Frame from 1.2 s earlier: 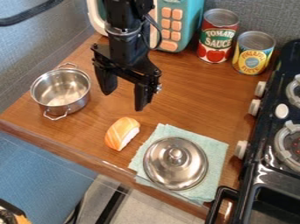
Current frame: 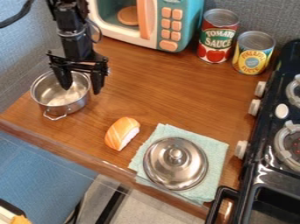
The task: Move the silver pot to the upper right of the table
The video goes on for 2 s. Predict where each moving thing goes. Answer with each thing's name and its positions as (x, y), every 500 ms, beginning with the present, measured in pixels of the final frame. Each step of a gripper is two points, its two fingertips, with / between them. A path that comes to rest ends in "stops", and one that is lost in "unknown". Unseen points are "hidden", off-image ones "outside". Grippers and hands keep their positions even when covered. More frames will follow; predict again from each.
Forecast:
silver pot: (61, 92) (57, 92) (53, 90) (90, 78) (147, 74)
black robot gripper: (67, 89)/(97, 94) (71, 95)/(90, 100) (73, 92)/(82, 97) (110, 79)/(118, 83) (167, 77)/(174, 81)

